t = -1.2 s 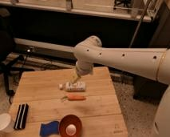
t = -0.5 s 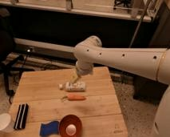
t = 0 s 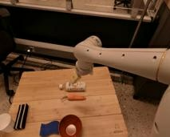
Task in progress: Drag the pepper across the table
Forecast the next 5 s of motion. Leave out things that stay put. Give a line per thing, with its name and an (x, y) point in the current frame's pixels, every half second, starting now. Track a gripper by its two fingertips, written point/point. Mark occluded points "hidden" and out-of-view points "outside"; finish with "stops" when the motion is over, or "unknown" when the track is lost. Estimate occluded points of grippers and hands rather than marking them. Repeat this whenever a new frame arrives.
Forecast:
orange toy carrot: (75, 98) (75, 98) (75, 98) (75, 98) (75, 98) (75, 98) (75, 98) (74, 99) (70, 101) (63, 100) (56, 98)
robot's right gripper: (72, 82)/(88, 72) (72, 82)/(88, 72) (70, 84)/(85, 73) (65, 95)/(76, 80) (65, 102)/(73, 87) (67, 104)/(73, 88) (67, 104)/(72, 90) (67, 100)/(69, 95) (66, 97)/(66, 96) (59, 96)/(59, 96) (51, 95)/(52, 94)

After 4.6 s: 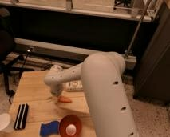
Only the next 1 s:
orange toy carrot: (61, 99) (54, 97) (47, 95)
robot's right gripper: (57, 96)/(58, 95) (50, 95)/(50, 94) (42, 94)/(43, 93)

